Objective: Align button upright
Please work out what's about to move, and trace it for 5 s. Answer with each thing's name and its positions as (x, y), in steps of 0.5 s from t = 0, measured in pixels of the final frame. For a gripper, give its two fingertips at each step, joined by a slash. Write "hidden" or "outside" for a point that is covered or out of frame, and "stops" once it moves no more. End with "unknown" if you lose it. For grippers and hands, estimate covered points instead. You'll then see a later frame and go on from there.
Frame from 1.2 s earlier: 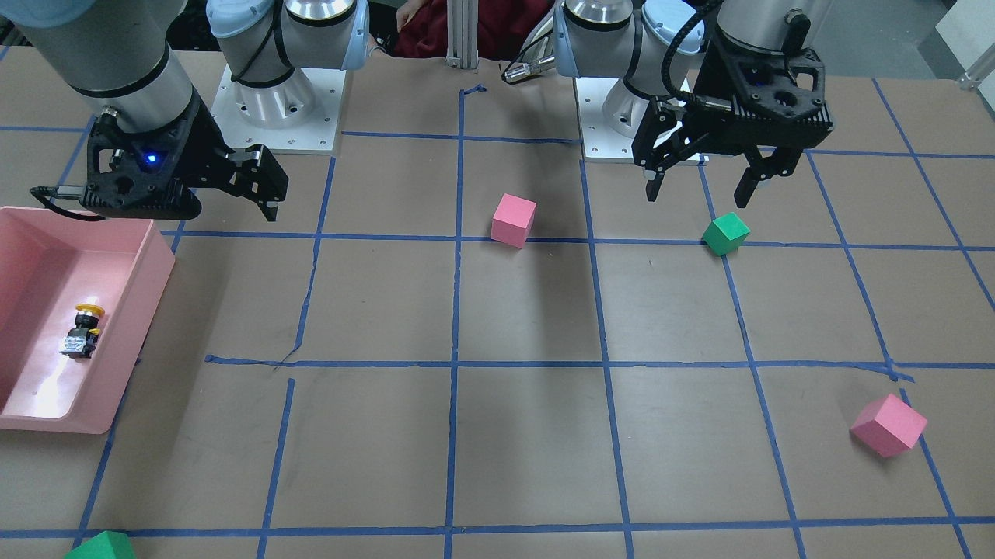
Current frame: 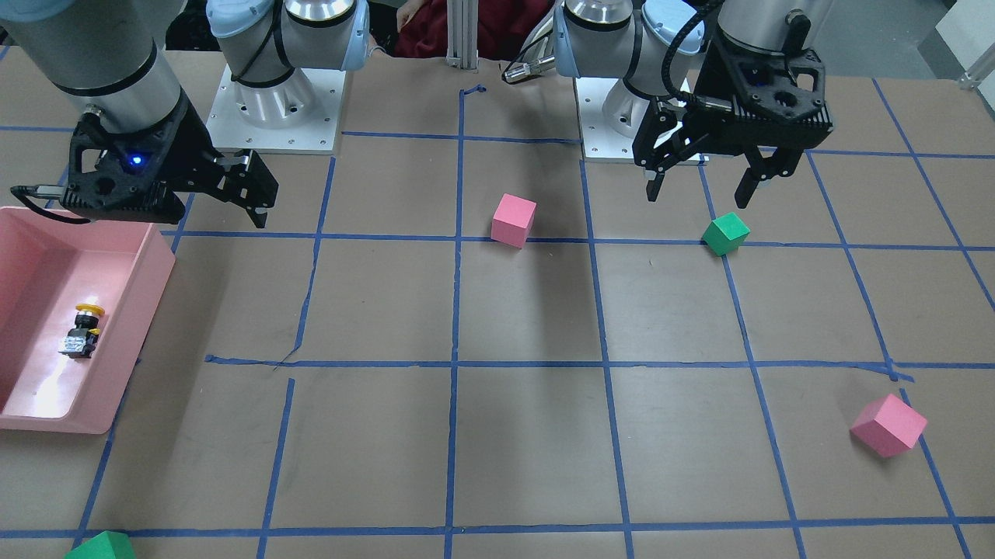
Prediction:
yellow-capped black push button: (82, 331) (82, 331) (82, 331) (82, 331) (82, 331) (82, 331) (82, 331) (82, 331) (69, 323) (53, 313) (77, 317)
robot's right gripper: (261, 221)/(183, 217) (257, 223)/(179, 219) (195, 239)/(117, 228) (95, 292)/(20, 279) (64, 318)/outside (57, 324)/outside (72, 331)/(15, 318) (87, 339)/(32, 327) (94, 339)/(56, 330) (80, 331)/(53, 325) (35, 322)/(4, 315)

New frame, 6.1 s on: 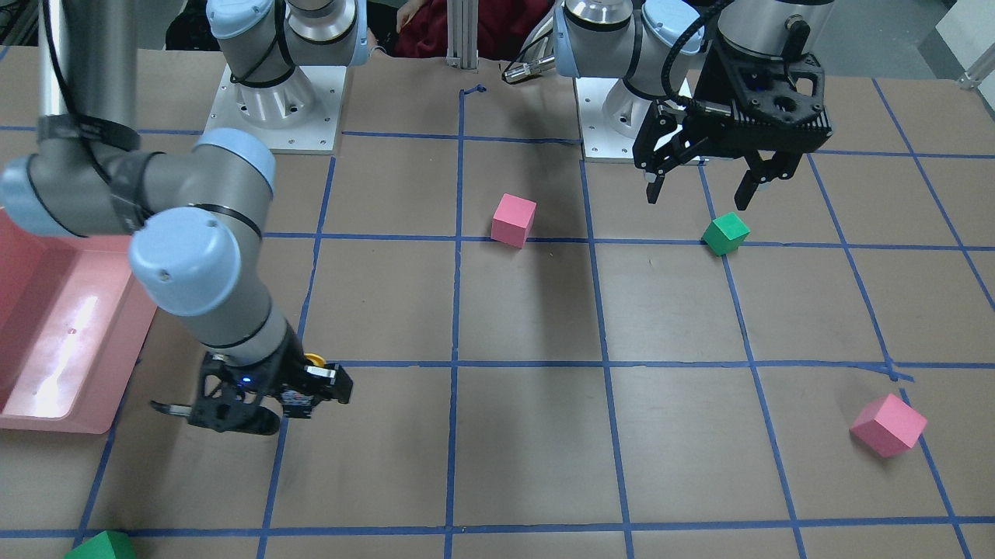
yellow-capped black push button: (305, 387) (391, 405) hidden hidden hidden (466, 422) stops
robot's left gripper: (732, 204)/(649, 202) (732, 204)/(649, 202) (732, 204)/(649, 202) (734, 204)/(650, 203) (734, 204)/(650, 203) (734, 212)/(650, 211) (718, 239)/(637, 238) (645, 278)/(576, 275) (586, 322)/(525, 315) (542, 361)/(488, 357) (507, 395)/(456, 395)
robot's right gripper: (309, 398)/(278, 395) (401, 416)/(372, 414) (458, 432)/(429, 429) (480, 428)/(452, 428) (481, 426)/(453, 428) (491, 422)/(455, 426) (492, 407)/(433, 415) (407, 357)/(344, 366) (311, 276)/(237, 283) (278, 217)/(197, 220) (277, 207)/(197, 210)

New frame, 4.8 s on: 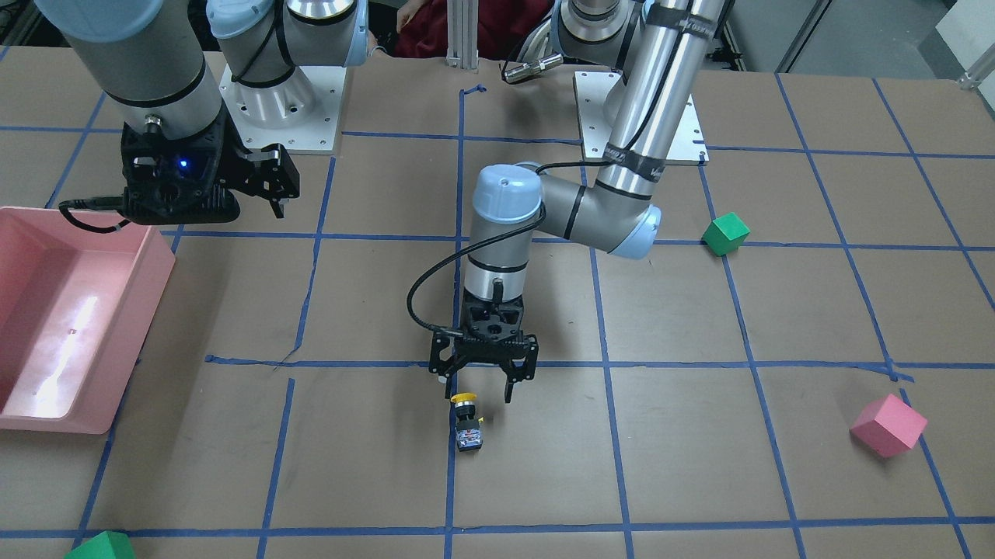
yellow-capped black push button: (466, 422) (466, 422) (466, 422) (464, 424) (460, 428) (459, 406) (456, 379) (450, 367) (445, 355) stops
robot's left gripper: (516, 384)/(463, 383) (503, 406)/(452, 405) (503, 396)/(455, 397) (494, 396)/(462, 397) (482, 407)/(458, 406) (481, 381)/(456, 381) (463, 348)/(440, 357) (453, 333)/(436, 349) (455, 323)/(440, 340) (458, 328)/(443, 345) (482, 336)/(448, 371)

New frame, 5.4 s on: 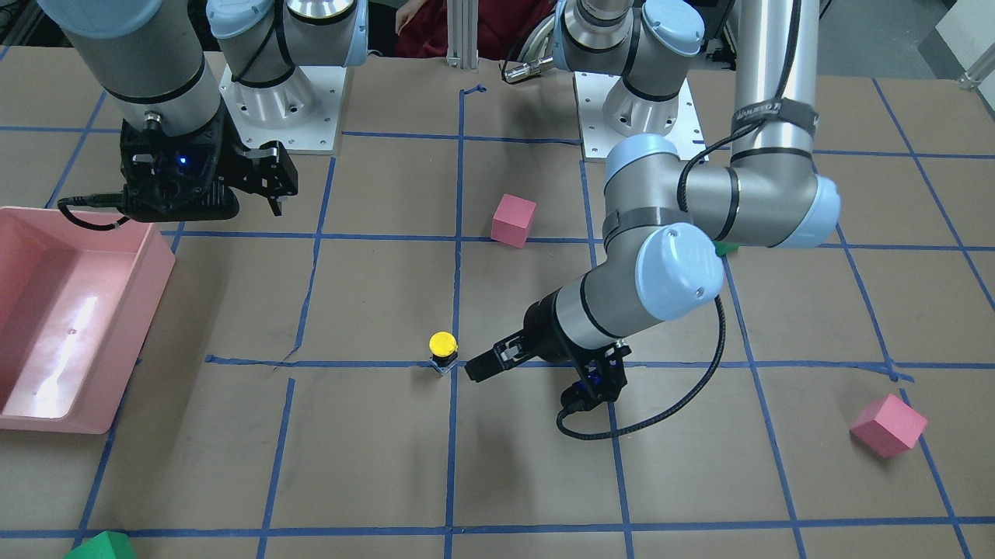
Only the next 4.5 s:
robot's left gripper: (517, 338)/(473, 370) (588, 301)/(527, 310) (652, 263)/(579, 249) (667, 233)/(589, 215) (683, 211)/(603, 200) (698, 190)/(616, 188) (696, 190)/(615, 190) (684, 185)/(606, 190) (673, 183)/(595, 187) (673, 183)/(596, 187)
robot's right gripper: (276, 209)/(196, 212) (270, 202)/(188, 205) (265, 193)/(182, 195) (266, 187)/(181, 189) (268, 183)/(183, 187) (269, 183)/(184, 187) (265, 185)/(179, 188) stops

